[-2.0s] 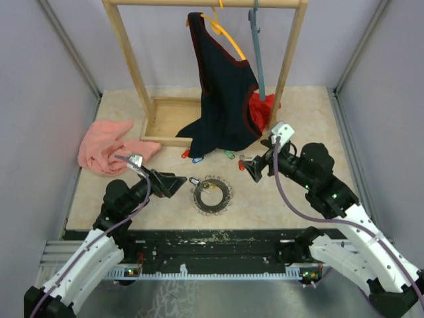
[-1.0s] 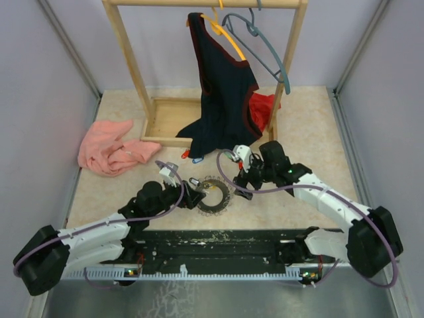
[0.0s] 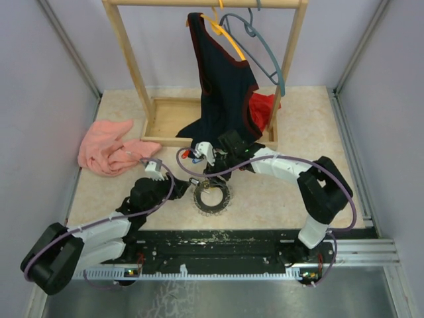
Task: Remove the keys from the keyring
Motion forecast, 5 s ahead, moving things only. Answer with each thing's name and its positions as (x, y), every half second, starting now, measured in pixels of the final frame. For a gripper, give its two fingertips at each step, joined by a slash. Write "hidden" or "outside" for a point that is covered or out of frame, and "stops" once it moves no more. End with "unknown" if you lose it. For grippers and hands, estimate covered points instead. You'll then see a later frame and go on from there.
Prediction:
robot's left gripper: (181, 183)/(190, 183) (179, 181)/(185, 180) (175, 182)/(181, 181) (174, 183)/(181, 182) (174, 184)/(181, 183) stops
robot's right gripper: (210, 186)/(213, 172) (194, 176)/(197, 168) (192, 185)/(194, 178) (191, 182)/(193, 178) (193, 180)/(193, 180) (192, 179)/(192, 179) (195, 184)/(197, 178) (195, 185)/(198, 179) (194, 187)/(196, 183) (195, 188)/(197, 185) (195, 189)/(197, 187)

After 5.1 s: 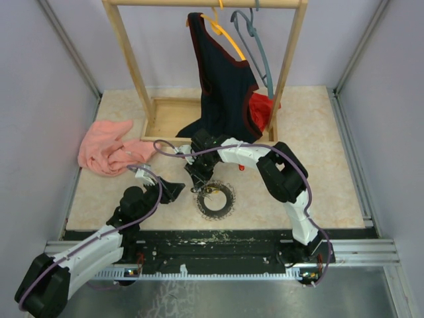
large metal keyring disc with tagged keys: (215, 200) (215, 200) (215, 200) (214, 202) (213, 199) (199, 194) (202, 190) stops
robot's left gripper: (178, 185)/(184, 184) (178, 184)/(184, 184) (178, 184)/(184, 184) (180, 178)/(187, 180) (178, 169)/(183, 176) (180, 170)/(186, 179) (190, 177)/(193, 185) (194, 180)/(195, 186) (195, 181)/(196, 186) (197, 184)/(197, 188) (192, 178)/(193, 184)
robot's right gripper: (195, 190)/(197, 188) (196, 191)/(197, 189) (197, 191)/(197, 190) (193, 186)/(194, 185) (195, 181)/(195, 181) (195, 178)/(195, 177) (199, 174)/(198, 173) stops

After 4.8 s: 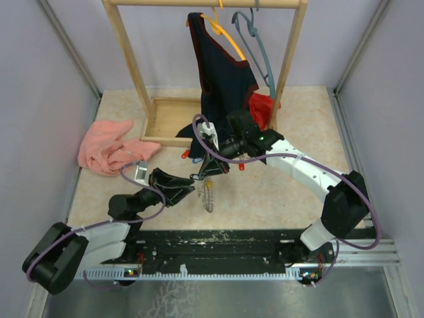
large metal keyring disc with tagged keys: (206, 192) (200, 192) (202, 193) (205, 190) (201, 191) (204, 192) (203, 189) (201, 187) (202, 187) (200, 186) (198, 185)
robot's left gripper: (193, 180)/(194, 186) (191, 173)/(193, 178) (192, 169)/(194, 175) (196, 169)/(196, 172) (196, 171)/(196, 171) (196, 172)/(196, 172) (196, 168)/(196, 168) (197, 167)/(197, 167) (193, 163)/(196, 167) (187, 176)/(191, 183) (190, 177)/(195, 185)

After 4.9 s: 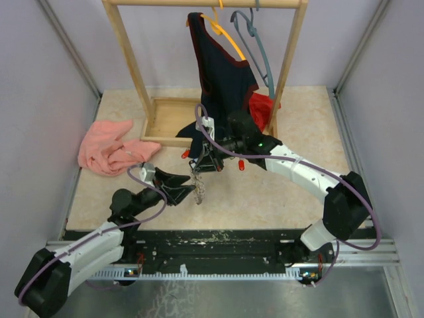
large metal keyring disc with tagged keys: (198, 185) (198, 185) (199, 186) (201, 187) (201, 188) (200, 186) (202, 185) (204, 187) stops
robot's left gripper: (190, 177)/(195, 185) (188, 175)/(192, 183) (190, 176)/(194, 183) (194, 178)/(198, 186) (198, 178)/(199, 183) (197, 179)/(198, 181) (198, 180)/(200, 184) (200, 179)/(202, 184) (202, 181)/(204, 188) (202, 183)/(203, 186) (201, 185)/(201, 185)

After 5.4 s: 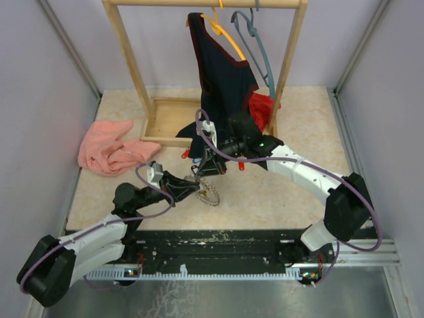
large metal keyring disc with tagged keys: (203, 189) (204, 191) (206, 193) (208, 195) (203, 193) (205, 194) (208, 193) (211, 193) stops
robot's left gripper: (199, 186)/(199, 186) (201, 188)/(201, 188) (202, 192)/(202, 192) (202, 193)/(202, 193) (201, 194)/(201, 194) (200, 193)/(200, 193) (201, 196)/(201, 196) (201, 198)/(201, 198) stops
robot's right gripper: (195, 175)/(195, 175) (197, 175)/(197, 175) (200, 179)/(200, 179) (200, 180)/(200, 180) (200, 181)/(200, 179) (202, 185)/(201, 179) (207, 189)/(203, 179) (207, 198)/(202, 189) (204, 197)/(200, 188) (201, 195)/(199, 191) (201, 194)/(201, 193)

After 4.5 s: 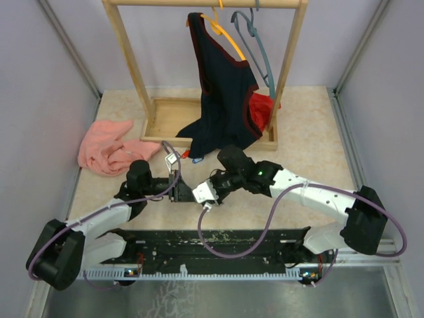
large metal keyring disc with tagged keys: (212, 195) (212, 196) (210, 196) (206, 195) (204, 193) (203, 190) (202, 186) (201, 185) stops
robot's left gripper: (201, 199)/(201, 199) (201, 200)/(201, 200) (198, 192)/(199, 192) (184, 185)/(186, 192) (182, 175)/(185, 184) (191, 179)/(194, 187) (193, 181)/(196, 186) (194, 185)/(196, 189) (195, 185)/(198, 190) (193, 180)/(196, 185) (194, 178)/(196, 181)
robot's right gripper: (201, 195)/(199, 191) (201, 194)/(201, 193) (202, 192)/(202, 191) (203, 188)/(203, 187) (202, 181)/(202, 180) (200, 178)/(200, 177) (198, 175)/(198, 175) (197, 174)/(197, 173) stops

